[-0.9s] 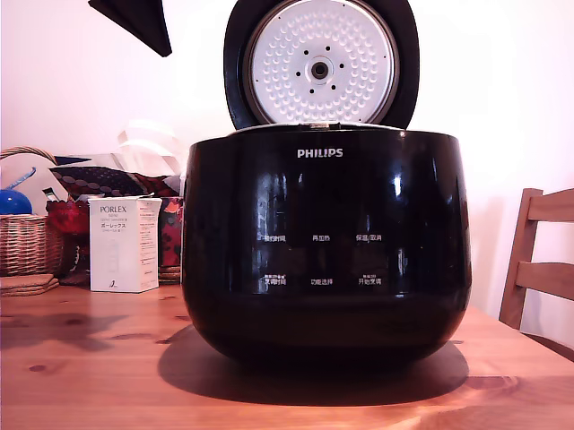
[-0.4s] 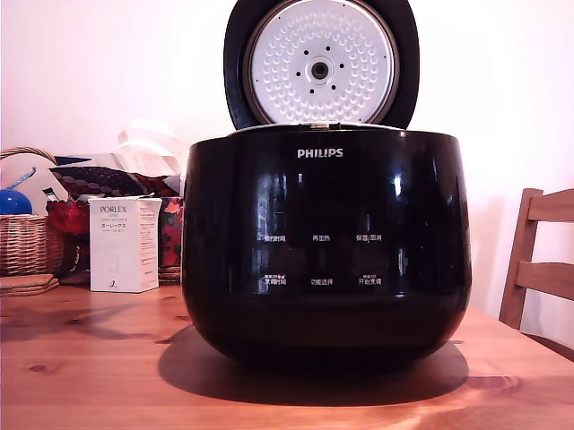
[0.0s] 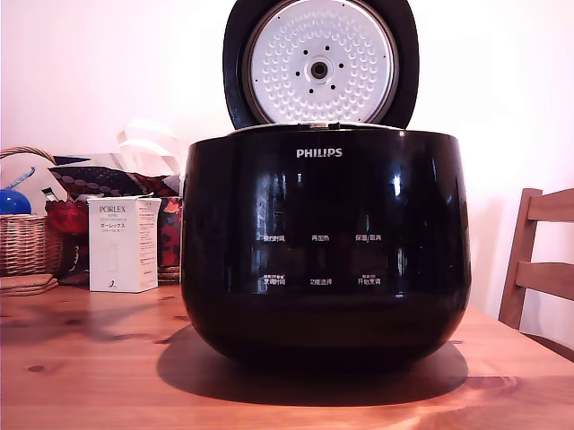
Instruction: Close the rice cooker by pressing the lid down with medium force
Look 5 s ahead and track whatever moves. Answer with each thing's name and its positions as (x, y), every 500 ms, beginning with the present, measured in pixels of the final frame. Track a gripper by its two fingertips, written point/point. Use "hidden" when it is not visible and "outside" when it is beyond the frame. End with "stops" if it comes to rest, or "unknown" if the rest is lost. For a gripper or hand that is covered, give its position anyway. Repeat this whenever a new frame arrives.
black rice cooker lid: (321, 63) (321, 63) (321, 62) (322, 61) (321, 62) (320, 63) (321, 66) (323, 73) (323, 87) (324, 101) (325, 103)
black robot gripper: outside outside outside (272, 21)/(280, 18) outside outside outside (289, 51)/(297, 47) (289, 69)/(297, 65) (289, 86)/(297, 83) (262, 88)/(271, 85)

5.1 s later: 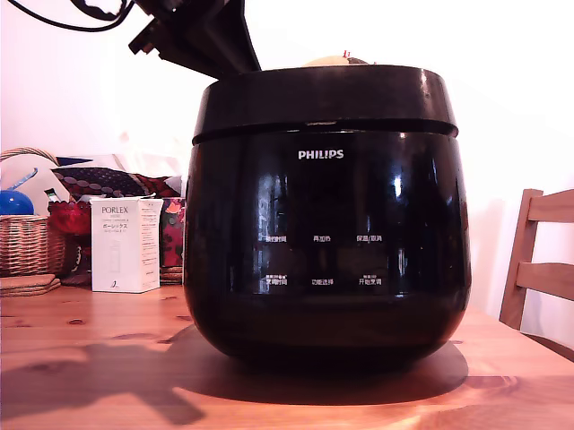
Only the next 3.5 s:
black robot gripper: (257, 89)/(266, 85) (270, 84)/(279, 81) (284, 80)/(293, 77) (286, 80)/(295, 76) (290, 82)/(299, 79) (286, 79)/(295, 75) (244, 47)/(253, 42) (134, 25)/(142, 22)

